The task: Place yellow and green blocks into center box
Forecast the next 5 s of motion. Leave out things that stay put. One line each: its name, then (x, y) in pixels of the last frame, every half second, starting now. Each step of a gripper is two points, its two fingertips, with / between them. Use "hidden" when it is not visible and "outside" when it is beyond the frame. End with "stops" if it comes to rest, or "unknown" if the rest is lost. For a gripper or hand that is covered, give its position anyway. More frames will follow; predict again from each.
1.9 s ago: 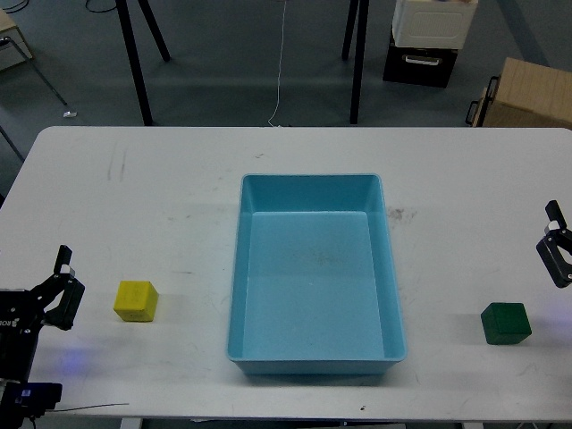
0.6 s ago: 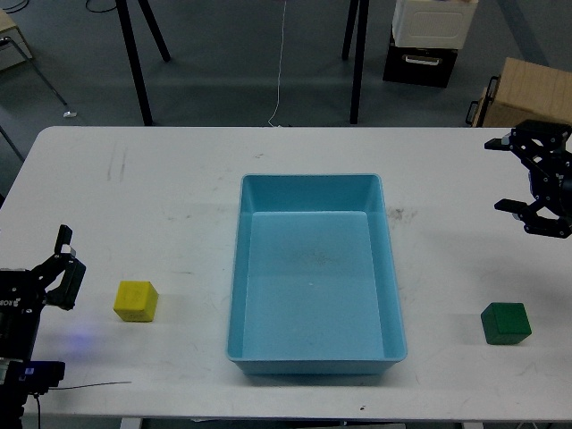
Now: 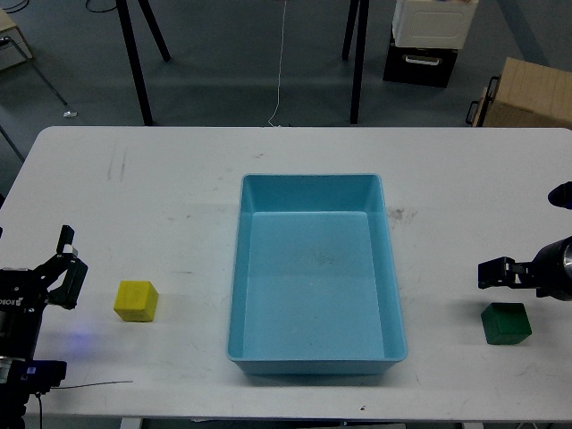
green block: (506, 324) (498, 327) (495, 327) (453, 292) (317, 262) (307, 288) (298, 289) stops
robot's left gripper: (5, 228)/(71, 231) (21, 233)/(85, 237) (23, 234)/(87, 238) (23, 234)/(87, 238) (26, 232)/(89, 236) (27, 234)/(90, 238) (28, 233)/(91, 236) (49, 225)/(111, 232) (49, 214)/(111, 222) (43, 206)/(106, 215) outside/(65, 191)
robot's right gripper: (477, 289)/(530, 299) (454, 316)/(505, 323) (480, 336)/(480, 336) (431, 259)/(431, 259) (300, 274)/(306, 274) (280, 284)/(329, 285) (285, 156)/(325, 190) (445, 21)/(421, 82) outside/(563, 102) outside/(561, 227) outside/(564, 244)

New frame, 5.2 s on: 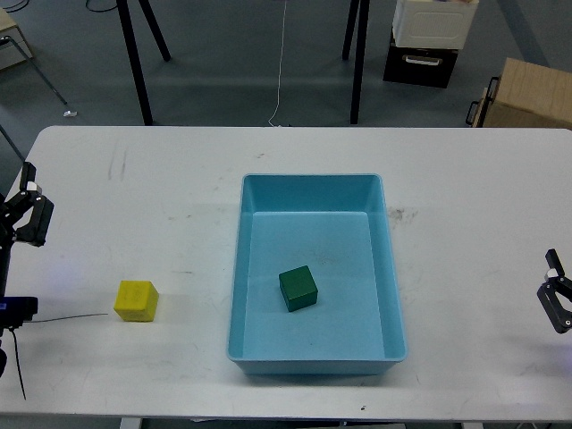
yellow block: (136, 301) (136, 301) (136, 301) (136, 301) (136, 301) (136, 301) (134, 300) (134, 283) (218, 215) (303, 242) (301, 277)
robot's left gripper: outside/(28, 156) outside/(40, 81) (229, 153)/(218, 207) (225, 211)/(179, 229) (155, 263)/(104, 260) (143, 282)/(93, 280) (145, 298)/(118, 296) (128, 283)/(128, 283) (236, 187)/(236, 187) (306, 240)/(304, 238) (322, 283)/(279, 253)
robot's right gripper: outside/(564, 251) outside/(553, 233) outside/(550, 232) outside/(552, 233) outside/(551, 246) outside/(551, 247) outside/(552, 250) outside/(554, 250) outside/(558, 252) outside/(561, 257) outside/(560, 262)

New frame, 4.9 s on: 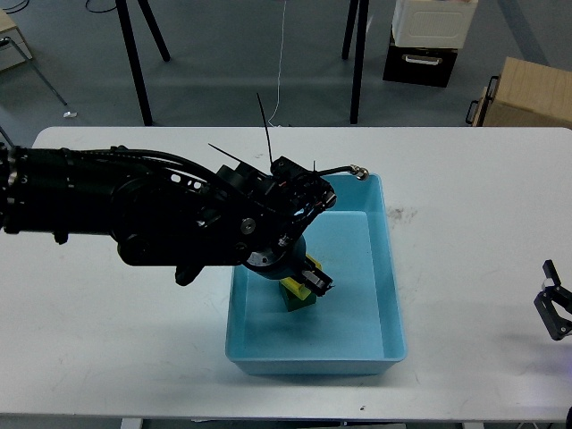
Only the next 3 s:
robot's left gripper: (320, 281)/(281, 253) (322, 273)/(279, 244) (376, 82)/(330, 114) outside/(226, 16) (50, 135)/(118, 167) (27, 229)/(97, 245) (57, 241)/(123, 259)
robot's right gripper: outside/(560, 262) outside/(561, 265) outside/(560, 260) outside/(555, 247) outside/(537, 242) outside/(520, 272) outside/(543, 267)

